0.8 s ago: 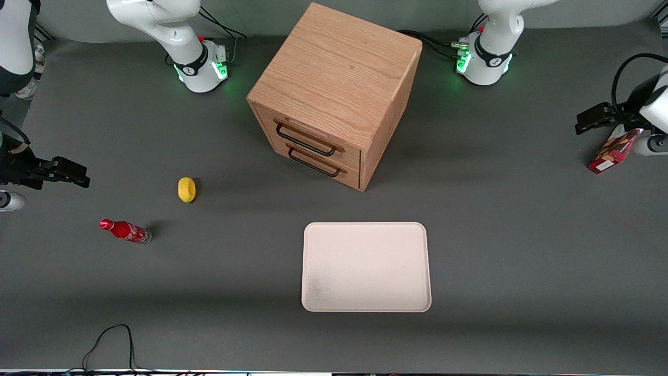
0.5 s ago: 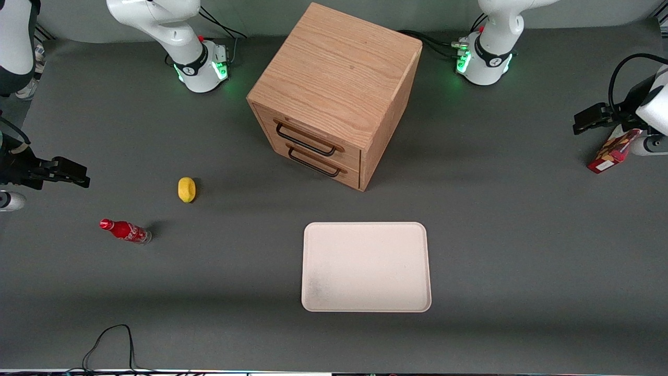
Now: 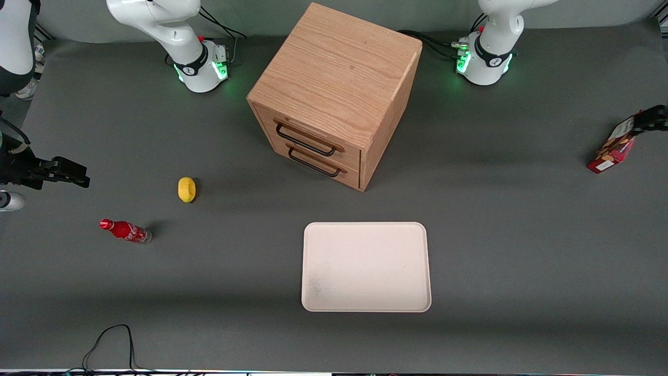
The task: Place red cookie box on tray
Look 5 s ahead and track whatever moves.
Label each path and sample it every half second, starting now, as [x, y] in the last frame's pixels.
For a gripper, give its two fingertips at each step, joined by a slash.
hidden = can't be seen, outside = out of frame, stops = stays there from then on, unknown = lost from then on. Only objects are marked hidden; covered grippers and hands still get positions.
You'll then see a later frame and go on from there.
red cookie box: [614, 147] [614, 147] [614, 147] [614, 147] [610, 151] [606, 158] [582, 169] [487, 195] [440, 232] [419, 257] [415, 259]
gripper: [628, 132]/outside [649, 131]/outside [619, 127]/[646, 143] [611, 134]/[631, 148] [619, 144]/[620, 145] [611, 160]/[612, 161] [593, 174]/[594, 175] [489, 197]/[491, 197] [433, 246]/[434, 246] [418, 261]/[419, 261] [412, 267]/[434, 268]

